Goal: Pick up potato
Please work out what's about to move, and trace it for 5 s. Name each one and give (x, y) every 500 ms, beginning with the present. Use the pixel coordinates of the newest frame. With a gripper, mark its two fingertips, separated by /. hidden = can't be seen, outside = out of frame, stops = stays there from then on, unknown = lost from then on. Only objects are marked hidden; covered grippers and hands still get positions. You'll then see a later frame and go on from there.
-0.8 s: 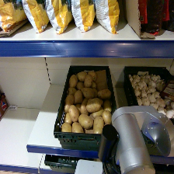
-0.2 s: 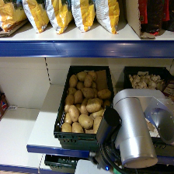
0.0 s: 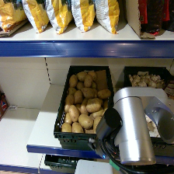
large yellow potato: (94, 105) (94, 105) (94, 105) (94, 105) (94, 105) (94, 105) (94, 105) (94, 104) (95, 104) (96, 106) (97, 109)
black robot gripper: (92, 146)/(112, 152) (92, 119)/(111, 122) (92, 106)/(109, 110) (90, 102)/(107, 106) (88, 100)/(104, 105) (87, 102)/(102, 107) (88, 104)/(102, 108) (88, 103)/(101, 107) (89, 102)/(102, 106) (90, 105)/(104, 108) (91, 108)/(105, 111)

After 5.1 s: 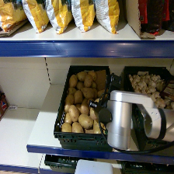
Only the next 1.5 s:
large yellow potato: (97, 109) (98, 130) (101, 153) (105, 169)
black robot gripper: (91, 108)/(105, 111) (92, 126)/(106, 130) (94, 148)/(110, 152) (98, 164)/(114, 167)

